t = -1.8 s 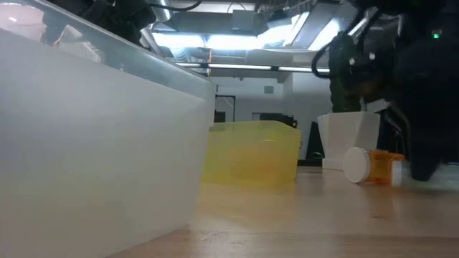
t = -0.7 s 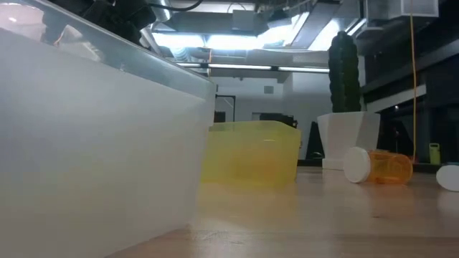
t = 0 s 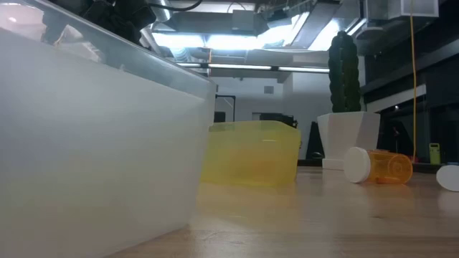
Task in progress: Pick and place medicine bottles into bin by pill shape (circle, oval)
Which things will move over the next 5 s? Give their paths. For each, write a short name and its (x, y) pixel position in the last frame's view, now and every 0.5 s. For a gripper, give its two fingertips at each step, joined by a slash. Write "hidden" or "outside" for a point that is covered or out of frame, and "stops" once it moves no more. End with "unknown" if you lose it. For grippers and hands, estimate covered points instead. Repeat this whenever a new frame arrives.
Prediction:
pale yellow medicine bottle: (455, 178) (455, 178) (455, 178) (455, 178) (455, 178) (455, 178) (455, 178) (455, 178) (455, 178) (455, 178) (431, 176)
robot's right gripper: outside outside outside/(292, 17) (443, 32)/(435, 40) outside outside outside outside outside outside outside

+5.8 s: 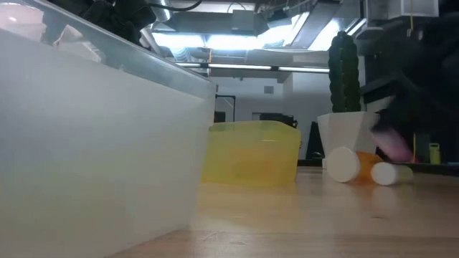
pink medicine bottle: (392, 143) (338, 74) (255, 14) hidden hidden hidden (52, 143) hidden hidden hidden hidden
robot's right gripper: (357, 124)/(364, 129) (321, 47)/(327, 54) outside/(242, 4) outside outside outside outside outside (259, 18)/(266, 36) (429, 92)/(447, 91) outside

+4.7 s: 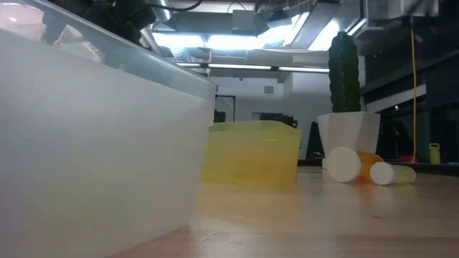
robot's right gripper: outside outside outside outside outside outside (451, 147)/(458, 149) (356, 74)/(361, 82) outside outside outside

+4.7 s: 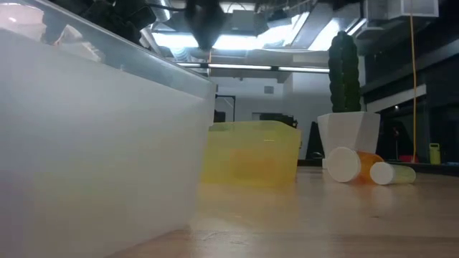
robot's right gripper: outside outside outside outside outside outside/(167, 4) (206, 18)/(215, 29) (288, 44)/(297, 50) (292, 62)/(313, 69) (378, 124)/(390, 113) (396, 160)/(390, 144)

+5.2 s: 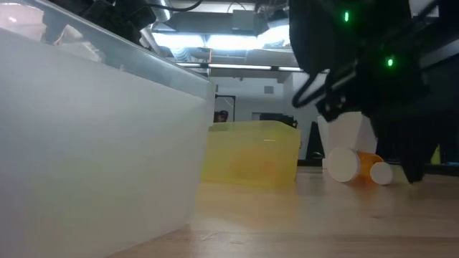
pale yellow medicine bottle: (393, 173) (392, 174) (391, 176) (391, 177) (391, 178) (385, 171) (346, 143) hidden hidden hidden hidden
robot's right gripper: (395, 173)/(388, 154) (400, 186)/(384, 168) (414, 186)/(403, 177) (389, 190)/(382, 181) (361, 188)/(359, 178) (363, 187)/(367, 181) (301, 122)/(304, 122) outside outside outside outside

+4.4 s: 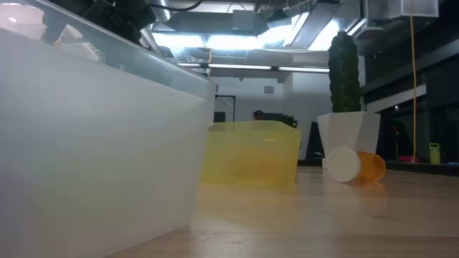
robot's right gripper: outside outside outside outside/(250, 1) (297, 58)/(310, 63) (360, 122)/(369, 119) (355, 129)/(348, 127) (355, 134)/(344, 134) (360, 163)/(346, 161) (353, 165)/(342, 164) (350, 172)/(340, 170)

